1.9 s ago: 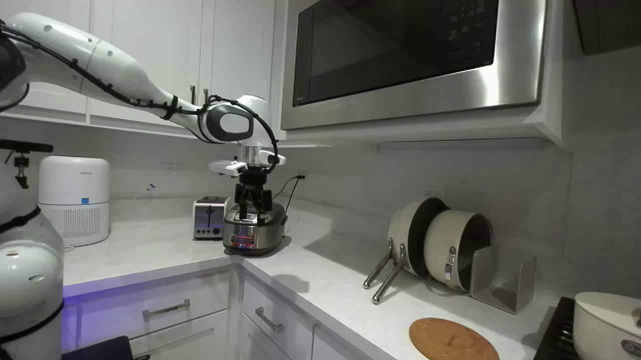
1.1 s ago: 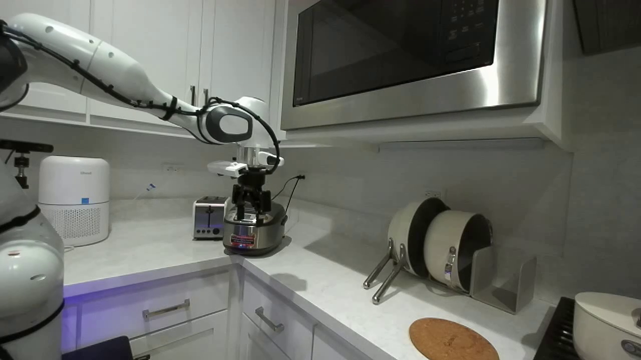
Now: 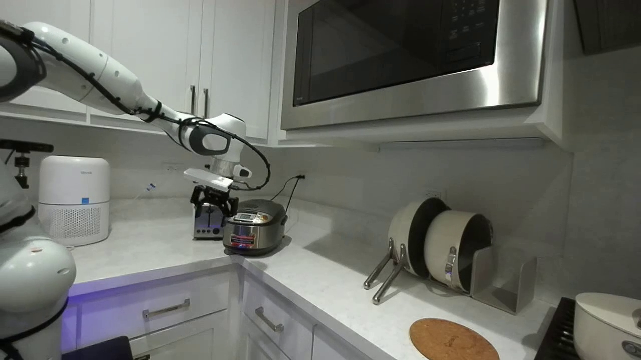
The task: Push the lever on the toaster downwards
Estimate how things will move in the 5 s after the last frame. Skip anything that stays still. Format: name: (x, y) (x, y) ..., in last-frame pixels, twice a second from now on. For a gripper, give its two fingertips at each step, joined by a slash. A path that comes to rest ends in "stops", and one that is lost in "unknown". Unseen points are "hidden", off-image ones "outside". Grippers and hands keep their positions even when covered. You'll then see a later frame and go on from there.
gripper: (224, 226)/(200, 218) (207, 221)/(182, 214) (200, 212)/(175, 205) (195, 207)/(169, 201) (193, 210)/(167, 205) (192, 210)/(165, 205) (171, 205)/(144, 206) (182, 199)/(158, 204) (197, 198)/(175, 203) (203, 200)/(182, 203) (208, 199)/(189, 202)

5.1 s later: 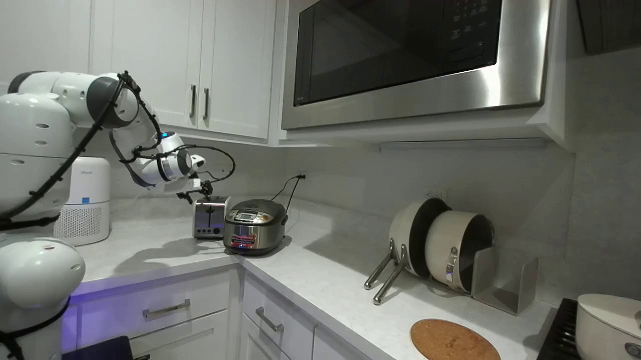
gripper: (209, 199)/(192, 202) (208, 203)/(203, 204) (204, 206)/(203, 206) (204, 205)/(204, 205) (206, 206)/(206, 206) (209, 208)/(209, 208) (210, 208)/(210, 208) (212, 208)/(212, 208) (212, 211)/(212, 211) (211, 216)/(211, 216) (211, 221)/(211, 221)

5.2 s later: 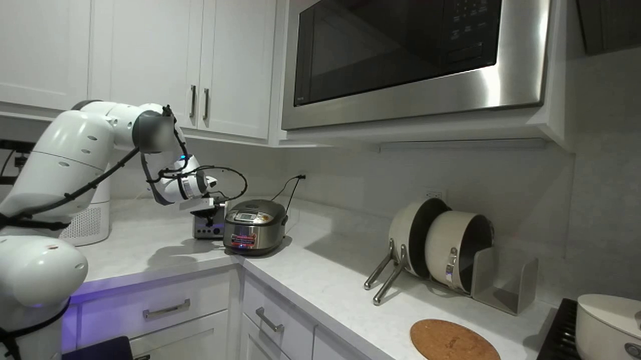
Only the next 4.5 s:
black toaster lever: (209, 224) (209, 224) (209, 224) (209, 219) (209, 215) stops
gripper: (211, 222)/(211, 222) (211, 223)/(211, 223) (211, 223)/(210, 223) (210, 222)/(210, 222) (207, 217)/(207, 217) (204, 202)/(203, 202) (205, 191)/(197, 193) (206, 185)/(188, 191) (197, 183)/(176, 188) (193, 175)/(172, 179)

